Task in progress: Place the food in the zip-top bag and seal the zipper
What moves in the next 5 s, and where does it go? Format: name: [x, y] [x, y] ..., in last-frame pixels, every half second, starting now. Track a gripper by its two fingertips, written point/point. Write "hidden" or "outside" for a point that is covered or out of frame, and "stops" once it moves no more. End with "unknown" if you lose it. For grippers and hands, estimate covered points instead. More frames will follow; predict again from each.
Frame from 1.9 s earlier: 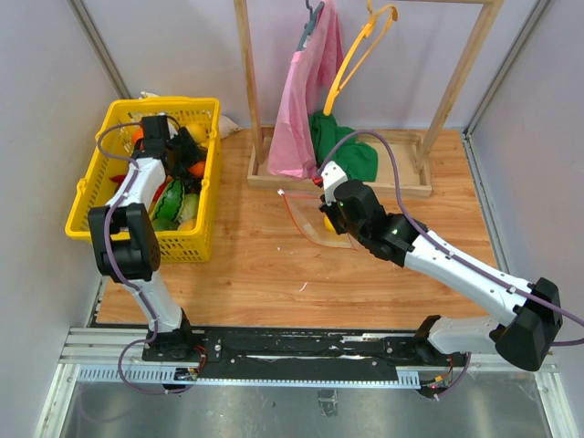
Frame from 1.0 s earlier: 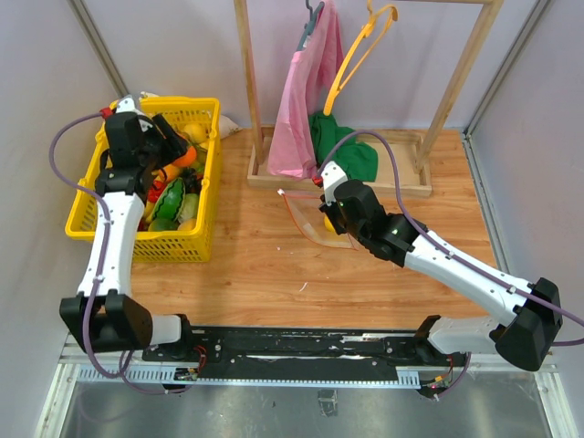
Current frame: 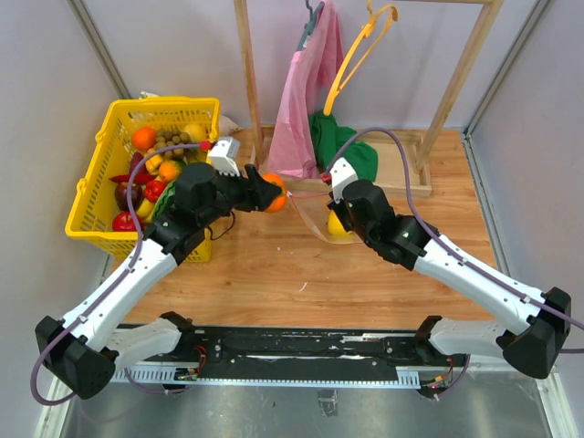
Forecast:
orange: [271, 193] [306, 204] [311, 218] [314, 222] [319, 225] [324, 227] stops
yellow lemon: [339, 223] [339, 224] [339, 225] [342, 231] [343, 235] [345, 239] stops
robot's left gripper: [263, 185]/[280, 188] [301, 194]/[316, 199] [305, 212]/[321, 211] [300, 212]/[318, 209] [298, 214]/[321, 209] [289, 210]/[314, 206] [242, 185]/[273, 178] [159, 167]/[191, 150] [146, 167]/[174, 151] [156, 171]/[179, 160] [160, 175]/[180, 165]
robot's right gripper: [341, 204]/[342, 204] [341, 204]/[341, 204] [338, 203]/[338, 203] [329, 205]/[329, 205] stops

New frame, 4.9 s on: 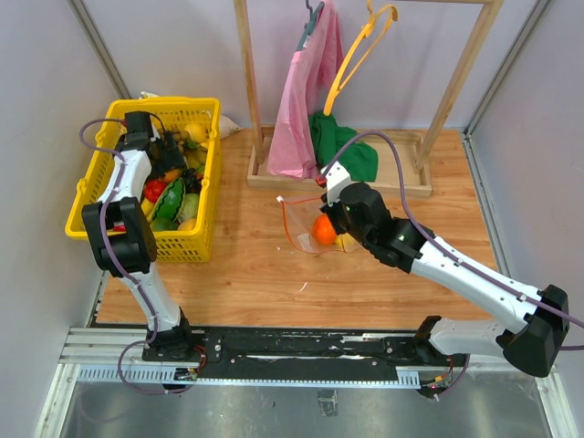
green-orange mango: [174, 170] [172, 166] [168, 161] [176, 157] [199, 154] [247, 170] [276, 199] [292, 217] [303, 224] [301, 216] [299, 212]
robot's left gripper: [159, 176]/[181, 165] [160, 168]/[176, 160] [154, 161]/[170, 152] [160, 160]/[176, 150] [183, 156]/[196, 147] [234, 171]/[246, 166] [265, 199]/[276, 196] [287, 224]/[298, 222] [290, 224]/[304, 220] [288, 216]/[303, 209] [288, 212]/[303, 204]

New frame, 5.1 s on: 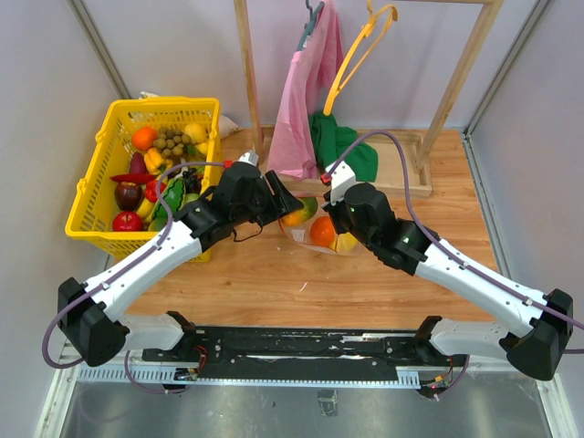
orange: [323, 232] [323, 233] [324, 235] [324, 235] [325, 233] [332, 228] [338, 223] [336, 227] [332, 232] stops
green-orange mango: [298, 212] [304, 224] [314, 244] [316, 243] [318, 241] [327, 238] [338, 235] [340, 239] [341, 245] stops
clear zip-top bag: [320, 227] [321, 229] [321, 233] [322, 232] [323, 231] [327, 227] [331, 223] [334, 227] stops
robot's left gripper: [286, 212]/[301, 204] [282, 212]/[300, 201] [276, 225]/[295, 215] [285, 245]/[297, 240] [302, 246]/[303, 246] [300, 209]/[300, 209] [304, 223]/[304, 223] [297, 222]/[300, 221] [276, 205]/[291, 202] [199, 172]/[230, 159] [156, 189]/[185, 169]
robot's right gripper: [328, 206]/[329, 206] [328, 206]/[328, 206] [328, 206]/[328, 206] [329, 206]/[329, 206] [331, 206]/[331, 206] [348, 200]/[348, 200] stops

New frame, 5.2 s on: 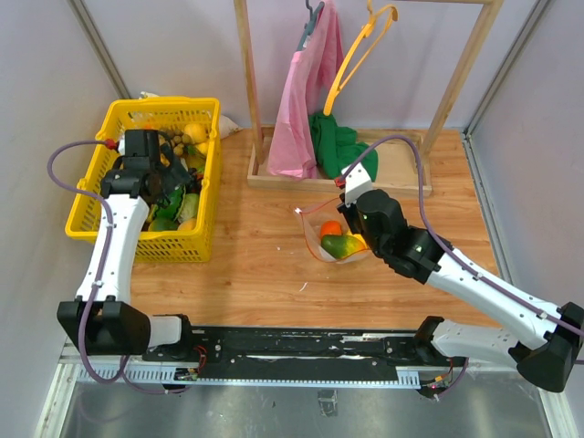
watermelon slice: [168, 201] [168, 202] [168, 203] [168, 203] [169, 203] [170, 204] [167, 199] [171, 187] [187, 172] [235, 173] [291, 200]
robot's left gripper: [152, 199]/[181, 179] [156, 227]/[183, 207] [152, 232]/[180, 213] [150, 204]/[180, 190] [157, 194]/[188, 188] [163, 196]/[179, 193] [157, 189]/[172, 186] [152, 171]/[169, 166] [178, 151]/[196, 147] [229, 152]/[244, 153] [288, 181]/[300, 184]

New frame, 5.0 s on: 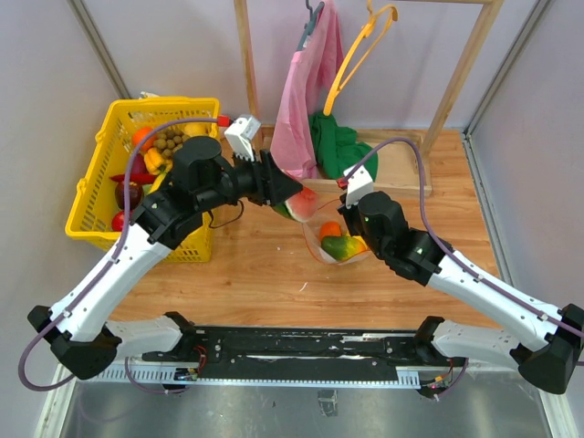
green-orange mango: [342, 247] [342, 247] [340, 247] [333, 245] [329, 245] [326, 246] [331, 248] [336, 250] [338, 249] [339, 248] [341, 245]
watermelon slice: [295, 202] [312, 223] [313, 228] [310, 225] [309, 225] [309, 225] [309, 232] [309, 239] [310, 242] [311, 239] [316, 232]
robot's left gripper: [290, 182]/[302, 185] [310, 201]/[322, 204] [312, 208]/[328, 210] [304, 207]/[320, 206] [299, 205]/[314, 203] [295, 203]/[316, 198] [288, 212]/[314, 206] [278, 228]/[297, 222] [280, 252]/[295, 247] [293, 255]/[297, 253] [295, 223]/[295, 223]
robot's right gripper: [346, 204]/[346, 204] [345, 205]/[345, 205] [342, 206]/[342, 206] [334, 209]/[334, 209] [329, 212]/[329, 212] [328, 214]/[328, 214] [328, 214]/[328, 214] [328, 214]/[328, 214] [330, 213]/[330, 213] [332, 212]/[332, 211] [343, 208]/[343, 207]

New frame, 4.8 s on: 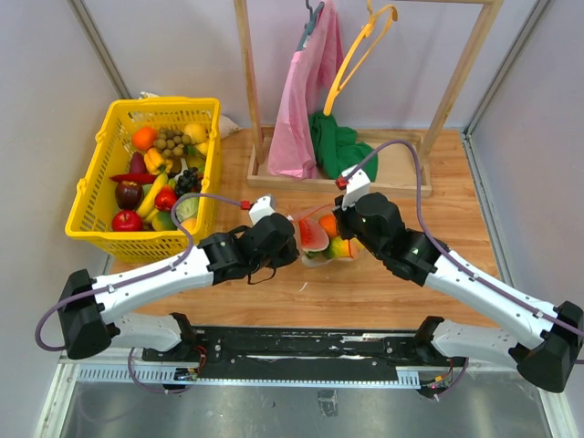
orange: [329, 225] [336, 222] [342, 219] [342, 220] [342, 222] [348, 228] [344, 230] stops
green-orange mango: [339, 247] [342, 242] [345, 238] [345, 240] [347, 243] [358, 248] stops
watermelon slice: [312, 236] [320, 227] [327, 218] [326, 220] [326, 224] [335, 241] [331, 241] stops
clear zip-top bag: [328, 235] [335, 229] [340, 224] [340, 225] [342, 227] [349, 235] [347, 234] stops
yellow lemon: [354, 242] [359, 240] [364, 239] [363, 240] [363, 240] [370, 241] stops
robot's left gripper: [297, 250]/[297, 250] [306, 207]/[306, 207] [311, 219]/[311, 219] [306, 221]/[306, 221] [307, 221]/[309, 220] [273, 196]/[291, 193] [193, 174]/[225, 159] [148, 180]/[177, 159] [146, 196]/[171, 179] [153, 200]/[174, 187] [161, 205]/[178, 195]
robot's right gripper: [334, 210]/[334, 210] [349, 205]/[349, 205] [357, 200]/[357, 200] [364, 197]/[364, 197] [361, 201]/[361, 201] [359, 201]/[359, 201] [357, 202]/[357, 202] [356, 202]/[356, 202] stops

